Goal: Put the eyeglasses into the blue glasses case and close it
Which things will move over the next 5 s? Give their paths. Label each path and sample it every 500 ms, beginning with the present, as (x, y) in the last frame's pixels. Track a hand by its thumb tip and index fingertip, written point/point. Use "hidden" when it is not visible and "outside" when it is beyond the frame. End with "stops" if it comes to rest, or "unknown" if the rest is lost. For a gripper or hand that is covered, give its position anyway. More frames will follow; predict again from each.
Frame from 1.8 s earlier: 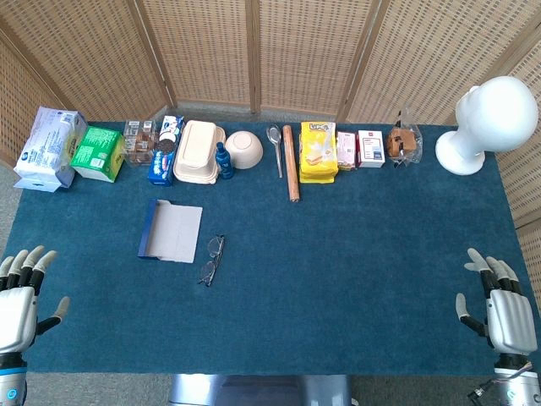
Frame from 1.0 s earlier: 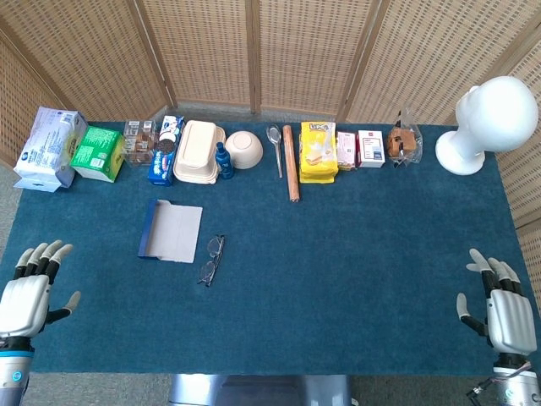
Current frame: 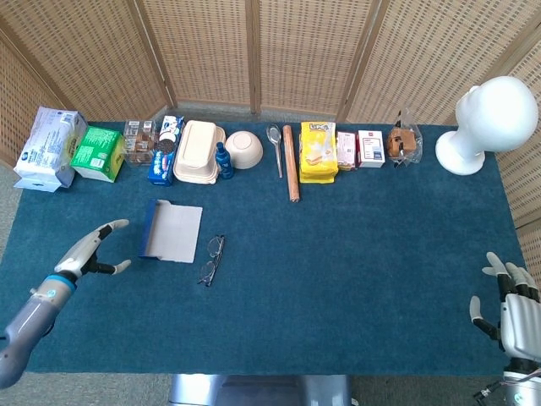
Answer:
blue glasses case: (171, 231) (171, 231) (181, 229) (196, 232) (205, 243) (208, 251) stops
thin-framed eyeglasses: (212, 260) (212, 260) (212, 260) (214, 263) (212, 275) (208, 284) stops
left robot hand: (130, 261)/(128, 222) (150, 247)/(149, 211) (172, 236)/(173, 201) (197, 232)/(200, 197) (216, 242)/(223, 207) (221, 247)/(231, 211) (209, 250)/(221, 217) (188, 272)/(200, 246) (176, 299)/(186, 271) (194, 297)/(195, 270) (203, 294)/(209, 270)
right robot hand: (474, 297)/(483, 270) (482, 300)/(491, 273) (487, 302)/(497, 274) (492, 304)/(503, 276) (497, 307)/(510, 280) (500, 310)/(513, 282) (494, 308)/(506, 279) (484, 303)/(493, 274) (483, 300)/(490, 271) (495, 304)/(503, 276) (502, 308)/(511, 279)

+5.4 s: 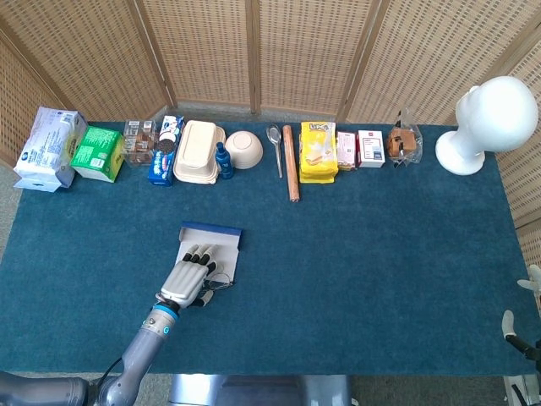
thin-framed eyeglasses: (207, 285) (204, 285) (202, 285) (202, 285) (202, 285) (199, 287) (197, 278) (204, 258) (211, 250) stops
left robot hand: (211, 292)/(220, 270) (206, 289)/(213, 268) (200, 289)/(205, 269) (198, 292)/(203, 272) (197, 294)/(202, 278) (194, 292)/(198, 285) (191, 280)/(196, 274) (196, 263)/(202, 255) (204, 255)/(210, 245) (207, 256)/(215, 241) (200, 261)/(209, 226)

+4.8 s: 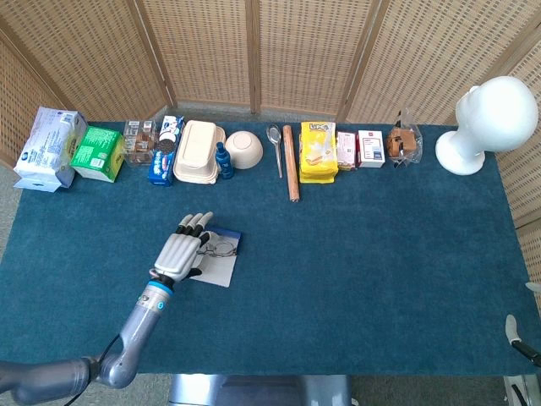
blue glasses case: (206, 254) (206, 254) (206, 254) (206, 254) (206, 254) (206, 254) (208, 258) (210, 278) (210, 282) (211, 286) (211, 297)
thin-framed eyeglasses: (211, 249) (211, 248) (211, 247) (212, 243) (212, 242) (212, 242) (213, 246) (212, 265) (212, 268) (216, 273) (217, 285)
left robot hand: (204, 260)/(215, 239) (199, 259)/(209, 217) (202, 254)/(215, 213) (206, 247)/(220, 204) (206, 251)/(219, 208) (209, 259)/(225, 217) (212, 266)/(230, 228) (208, 283)/(226, 244) (212, 287)/(230, 247) (227, 290)/(245, 251) (228, 302)/(249, 264)
right robot hand: (510, 316)/(526, 285) (507, 313)/(522, 283) (510, 314)/(525, 283) (513, 317)/(529, 286) (511, 317)/(527, 286) (510, 317)/(526, 286) (513, 319)/(530, 287) (509, 319)/(526, 286) (509, 320)/(526, 287) (516, 324)/(535, 292) (516, 325)/(533, 292)

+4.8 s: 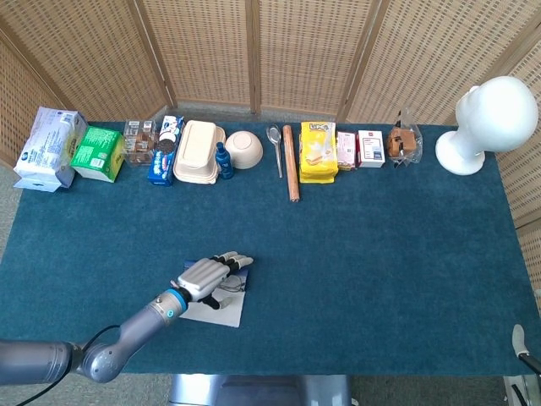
blue glasses case: (213, 293) (208, 303) (204, 310) (201, 316) (191, 325) (184, 333) (180, 338) (178, 340) (180, 346) (180, 350) (180, 353)
thin-framed eyeglasses: (220, 282) (213, 289) (209, 296) (208, 304) (198, 313) (191, 320) (188, 325) (186, 327) (187, 332) (186, 336) (186, 338)
left robot hand: (231, 299)/(252, 261) (223, 308)/(245, 270) (222, 317)/(245, 279) (224, 325)/(249, 287) (212, 334)/(237, 295) (205, 343)/(230, 303) (198, 346)/(221, 304) (187, 347)/(207, 303) (185, 354)/(207, 310) (185, 360)/(206, 316) (183, 361)/(203, 316)
right robot hand: (517, 326)/(535, 293) (514, 325)/(531, 292) (513, 325)/(531, 292) (514, 326)/(532, 292) (510, 324)/(527, 290) (508, 324)/(525, 289) (504, 323)/(520, 288) (500, 320)/(514, 286) (494, 318)/(507, 283) (491, 317)/(504, 282) (490, 317)/(503, 282)

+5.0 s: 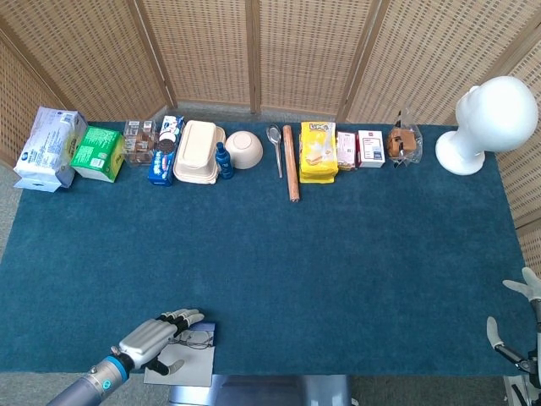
left robot hand: (183, 361)/(203, 316) (168, 354)/(187, 307) (158, 363)/(178, 317) (150, 375)/(171, 333) (140, 382)/(160, 344) (139, 381)/(160, 345) (147, 381)/(167, 347) (153, 381)/(173, 350) (151, 382)/(170, 354) (154, 383)/(172, 354) (160, 381)/(179, 354)
right robot hand: (490, 317)/(503, 282) (479, 312)/(488, 276) (464, 304)/(471, 268) (458, 301)/(462, 265) (460, 305)/(464, 267) (470, 311)/(475, 272) (481, 316)/(487, 277) (493, 321)/(500, 281) (508, 330)/(516, 290) (519, 337)/(528, 296) (525, 341)/(536, 299)

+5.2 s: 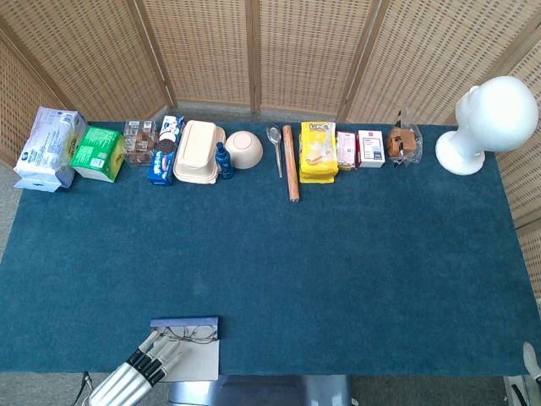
blue glasses case: (184, 349) (188, 344) (194, 337) (201, 327) (205, 321) (207, 318) (208, 315) (208, 315) (206, 317) (205, 316) (206, 312)
thin-framed eyeglasses: (189, 334) (194, 331) (200, 323) (207, 316) (211, 313) stops
left robot hand: (163, 379)/(181, 354) (167, 374)/(183, 348) (169, 359)/(184, 333) (172, 347)/(188, 317) (177, 346)/(194, 307) (187, 343)/(203, 307) (193, 338)/(197, 318) (193, 337)/(195, 324) (187, 339)/(187, 327) (185, 337)/(184, 322) (186, 331)/(183, 312)
right robot hand: (527, 343)/(539, 300) (516, 348)/(521, 305) (521, 358)/(525, 313) (528, 361)/(534, 316) (533, 362)/(539, 318) (535, 364)/(539, 320) (534, 363)/(539, 320) (535, 364)/(539, 320) stops

